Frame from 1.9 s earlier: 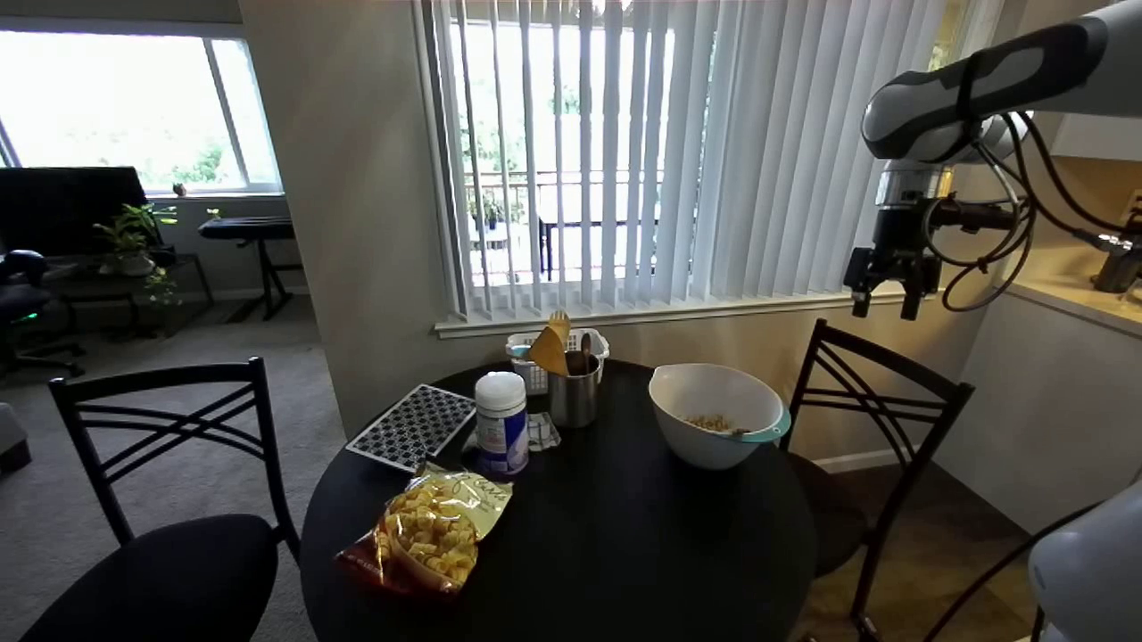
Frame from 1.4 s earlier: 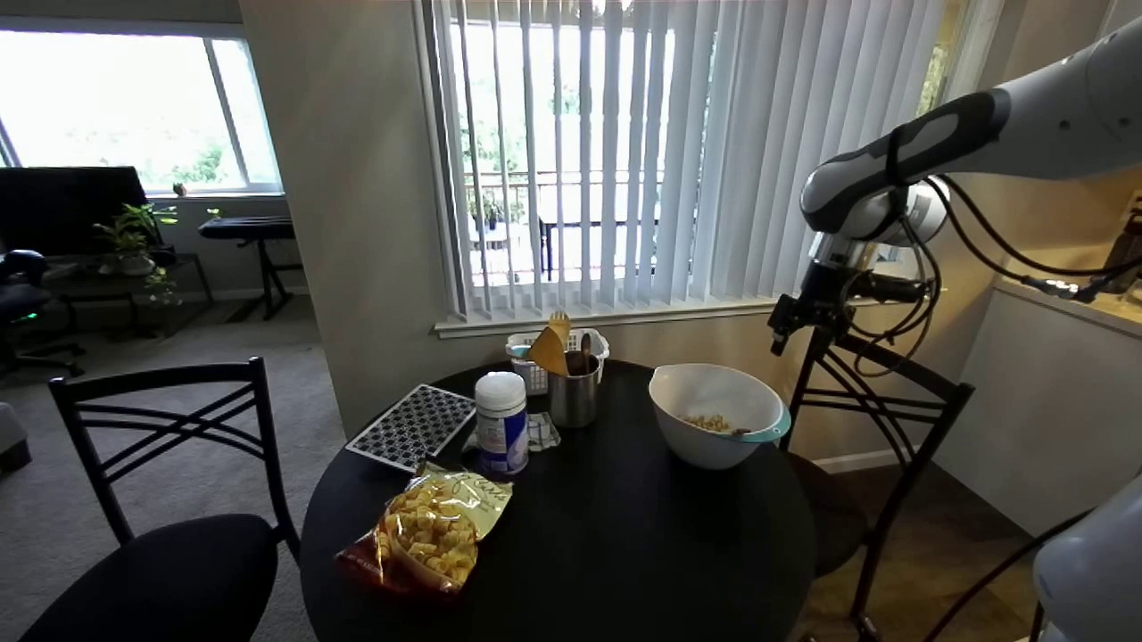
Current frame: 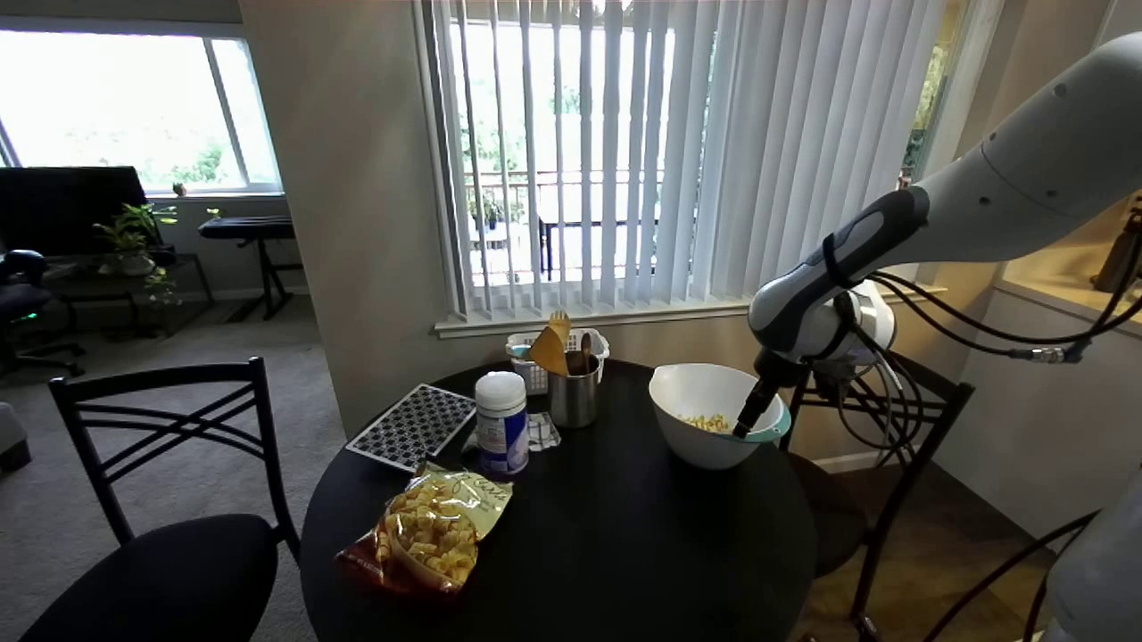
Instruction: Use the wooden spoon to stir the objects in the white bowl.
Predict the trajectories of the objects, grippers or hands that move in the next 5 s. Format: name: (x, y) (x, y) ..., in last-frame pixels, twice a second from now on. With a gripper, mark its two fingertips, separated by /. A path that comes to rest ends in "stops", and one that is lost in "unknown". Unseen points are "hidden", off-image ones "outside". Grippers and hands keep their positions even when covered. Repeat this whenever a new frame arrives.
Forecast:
gripper: (754, 413)/(739, 435) (749, 411)/(737, 437) (749, 400)/(742, 431) (735, 392)/(738, 429) (746, 394)/(753, 432) (746, 392)/(753, 431) (742, 399)/(750, 439) (739, 403)/(745, 442) (742, 415)/(746, 448) (739, 419)/(740, 439) (737, 423)/(737, 430)

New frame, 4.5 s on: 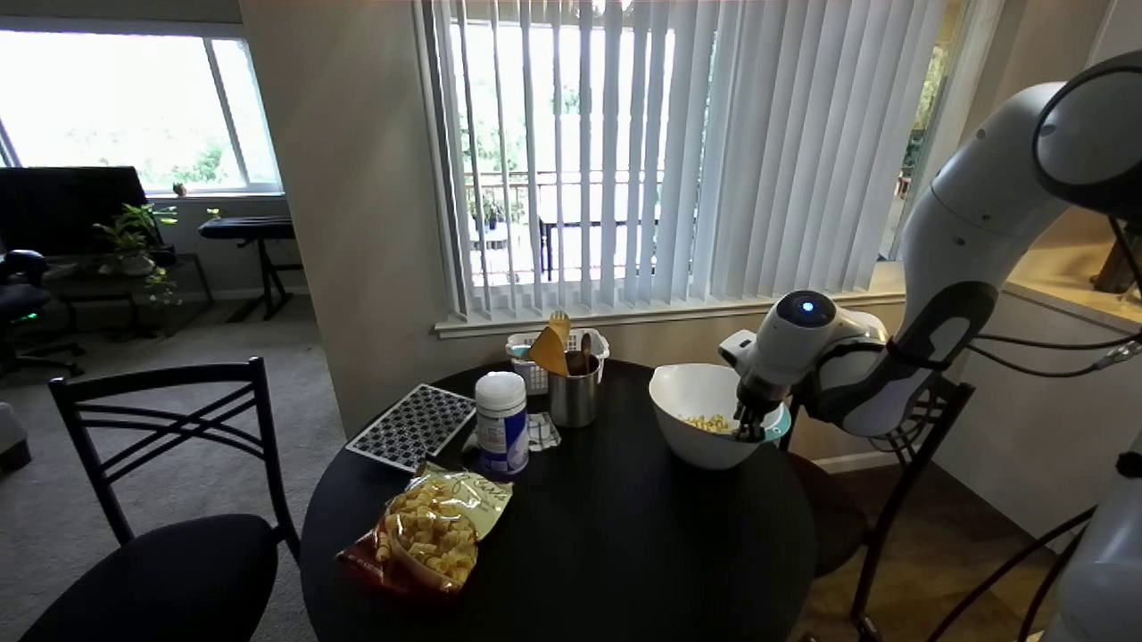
wooden slotted spoon: (732, 433) (732, 430) (728, 419) (725, 400) (735, 376) (747, 345) (742, 362) (733, 390) (717, 399) (697, 399) (696, 402)
gripper: (739, 419)/(740, 438) (737, 422)/(737, 430) (740, 406)/(740, 413) (744, 373)/(744, 378) (745, 336)/(745, 340) (758, 282)/(758, 285) (751, 318)/(751, 320) (738, 350)/(739, 352) (720, 358)/(721, 360) (689, 361)/(690, 363) (672, 369)/(673, 372)

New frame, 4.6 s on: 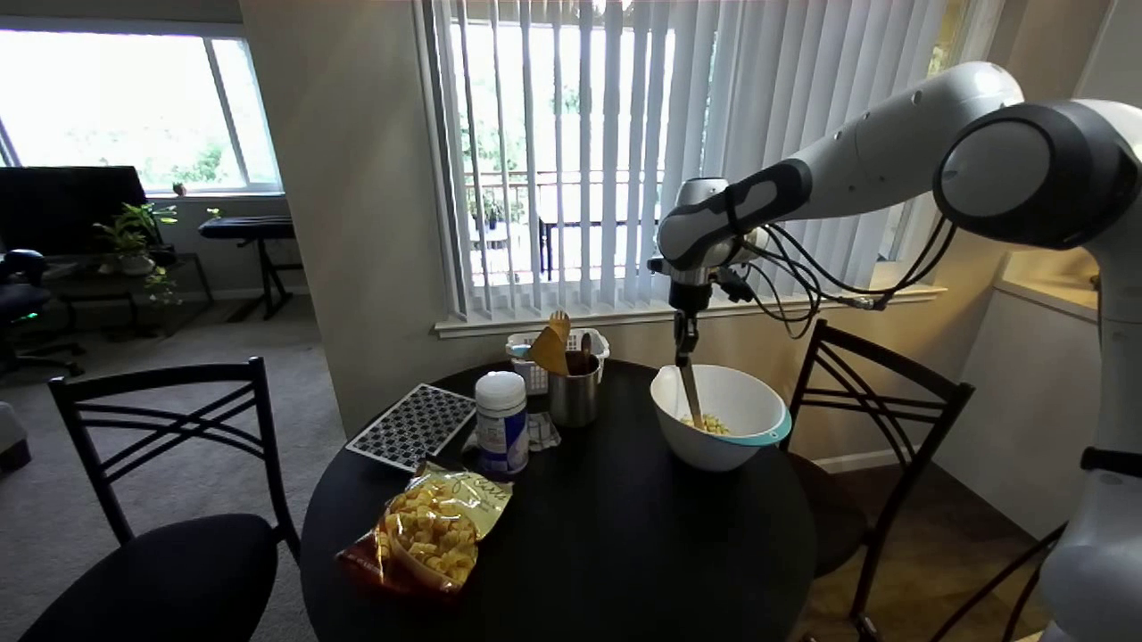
wooden slotted spoon: (692, 399) (697, 403) (701, 401) (706, 400) (720, 401) (734, 403) (743, 406) (723, 410) (699, 410) (688, 409) (701, 405)
gripper: (682, 363)/(683, 366) (672, 369)/(673, 372) (672, 358)/(672, 362) (686, 352)/(686, 355) (735, 345)/(734, 349) (751, 361)/(751, 364) (749, 366)/(750, 369) (715, 377)/(716, 381) (678, 385)/(680, 389) (658, 378)/(659, 381) (673, 356)/(673, 360)

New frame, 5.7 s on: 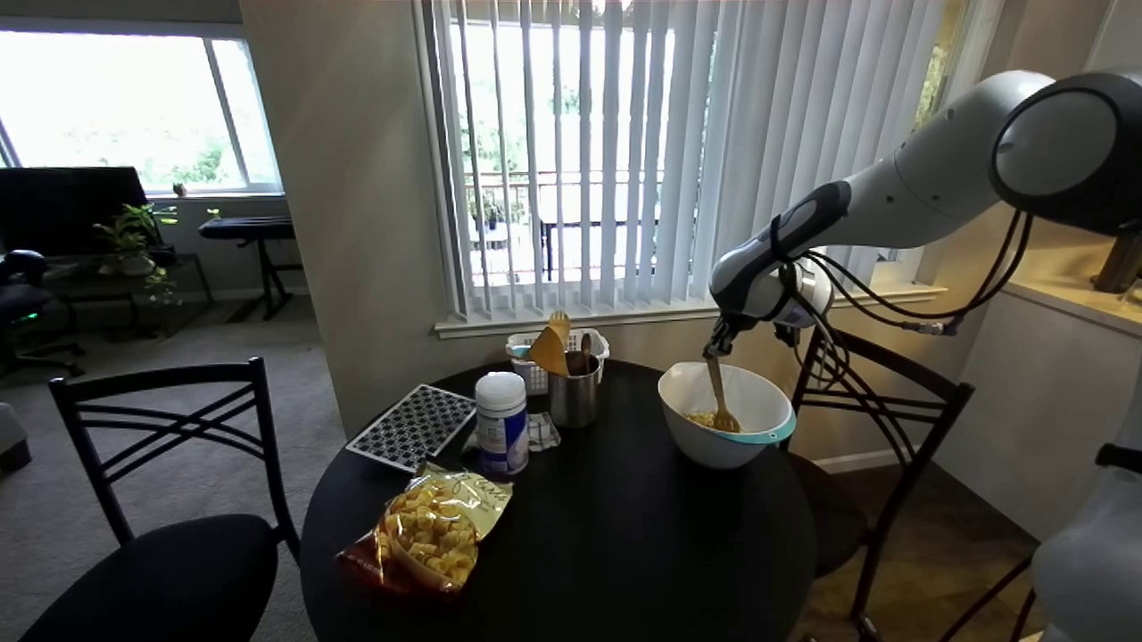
wooden slotted spoon: (721, 399) (723, 403) (714, 406) (696, 407) (688, 404) (684, 399) (685, 394) (690, 391) (703, 392) stops
gripper: (707, 353)/(707, 357) (712, 359)/(712, 363) (706, 369)/(707, 372) (674, 377)/(675, 380) (663, 367)/(664, 370) (663, 354)/(662, 357) (672, 351)/(670, 354) (679, 345)/(677, 347) (692, 344)/(689, 346) (690, 342)/(686, 344) (688, 333)/(684, 334)

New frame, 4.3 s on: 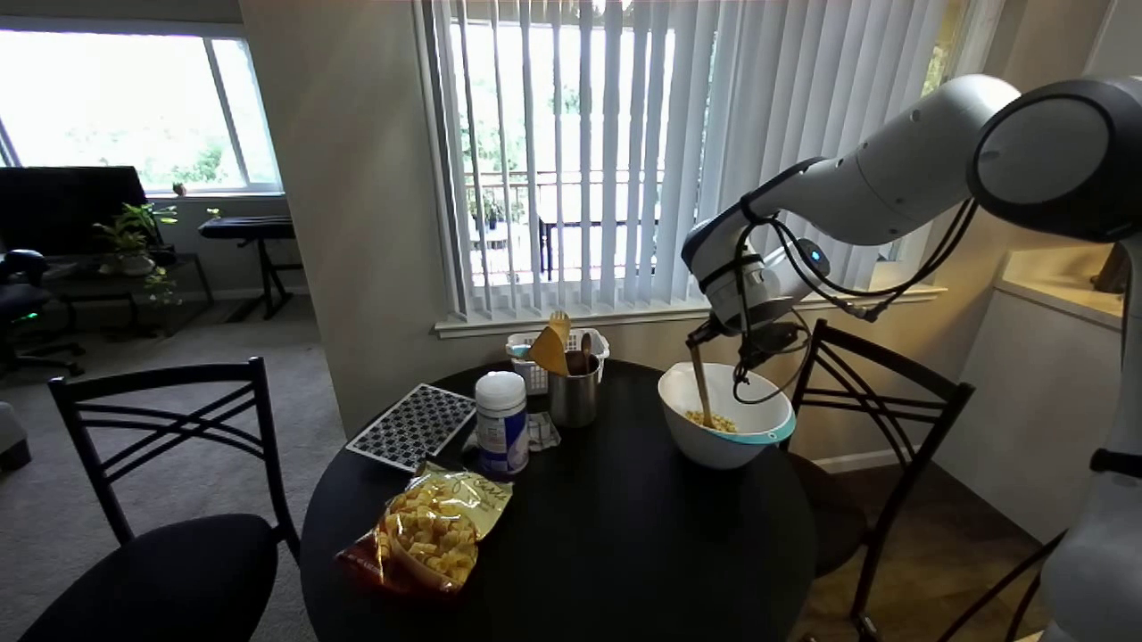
gripper: (692, 343)/(689, 345) (689, 340)/(685, 342) (693, 323)/(690, 324) (707, 318)/(703, 320) (709, 335)/(705, 336) (688, 336)/(685, 337) (662, 330)/(658, 331) (693, 348)/(690, 350) (702, 350)/(699, 351) (692, 348)/(689, 350) (675, 350)/(672, 351)

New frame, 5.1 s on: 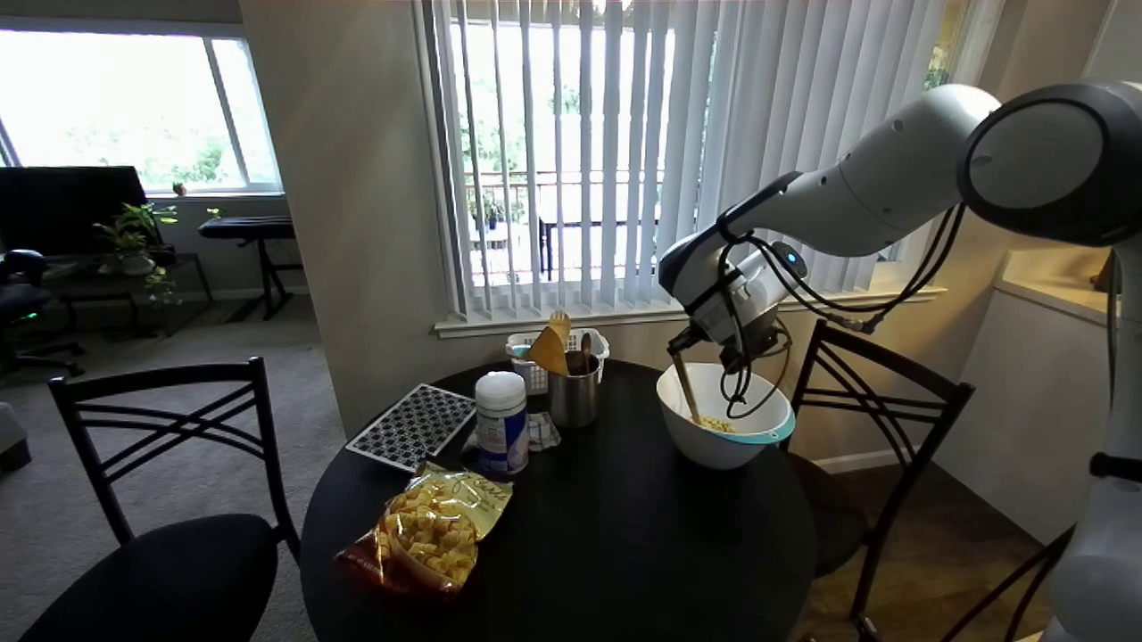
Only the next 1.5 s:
gripper: (674, 350)/(670, 352) (680, 355)/(677, 358) (692, 364)/(680, 375) (700, 358)/(678, 379)

